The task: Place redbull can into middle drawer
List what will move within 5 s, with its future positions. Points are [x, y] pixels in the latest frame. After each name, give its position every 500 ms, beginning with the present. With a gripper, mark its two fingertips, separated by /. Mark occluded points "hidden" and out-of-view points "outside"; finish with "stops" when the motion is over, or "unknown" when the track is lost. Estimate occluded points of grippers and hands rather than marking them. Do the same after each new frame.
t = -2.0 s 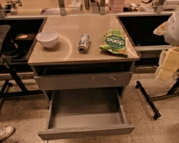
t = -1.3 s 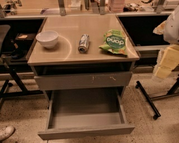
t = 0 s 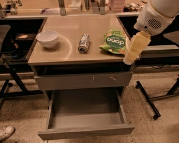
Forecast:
robot gripper with yellow fingers: [127, 62]/[135, 27] [110, 55]/[123, 26] [101, 51]/[115, 23] [96, 52]/[112, 25] [84, 50]/[105, 27] [82, 49]/[105, 28] [79, 48]/[104, 28] [74, 45]/[101, 28] [69, 43]/[97, 28] [69, 44]/[96, 31] [69, 46]/[96, 34]

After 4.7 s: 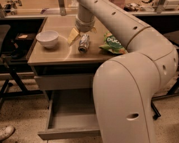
silver redbull can: [84, 44] [84, 44] [84, 44] [84, 44] [84, 43] [82, 43] [83, 43] [84, 46] [85, 50] [86, 58] [86, 66]
robot gripper with yellow fingers: [69, 45]/[96, 32] [69, 47]/[96, 34] [69, 48]/[96, 36] [72, 49]/[95, 39] [76, 49]/[90, 43] [78, 50]/[89, 44] [80, 51]/[90, 44] [82, 53]/[91, 46] [84, 57]/[93, 50] [83, 65]/[94, 58] [83, 74]/[95, 65]

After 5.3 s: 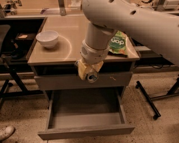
silver redbull can: [86, 71] [87, 74] [87, 86] [87, 94] [86, 95] [83, 100] [82, 102] [80, 107] [79, 111] [79, 112] [81, 112]
robot gripper with yellow fingers: [83, 79]/[96, 70] [83, 83]/[96, 74] [83, 93]/[95, 85] [82, 101]/[94, 93] [81, 103]/[93, 95] [78, 107]/[90, 100] [77, 108]/[89, 102] [75, 112]/[86, 108] [74, 116]/[84, 113] [74, 117]/[84, 114] [76, 115]/[85, 114]

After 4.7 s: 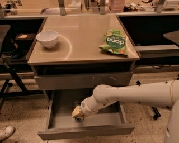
silver redbull can: [78, 112] [83, 111] [85, 110] [87, 109] [87, 110] [87, 110] [86, 109] [85, 112] stops
robot gripper with yellow fingers: [73, 117]/[83, 114] [77, 115]/[86, 114] [80, 113]/[89, 113] [82, 112]/[90, 113] [82, 112]/[90, 113] [82, 112]/[90, 113] [82, 112]/[90, 113] [78, 109]/[94, 116] [76, 106]/[98, 116] [79, 104]/[101, 116] [86, 99]/[108, 115]

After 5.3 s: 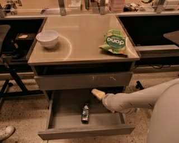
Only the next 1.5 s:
robot gripper with yellow fingers: [92, 91]/[113, 112] [95, 89]/[115, 111] [103, 88]/[123, 113] [111, 88]/[130, 114]

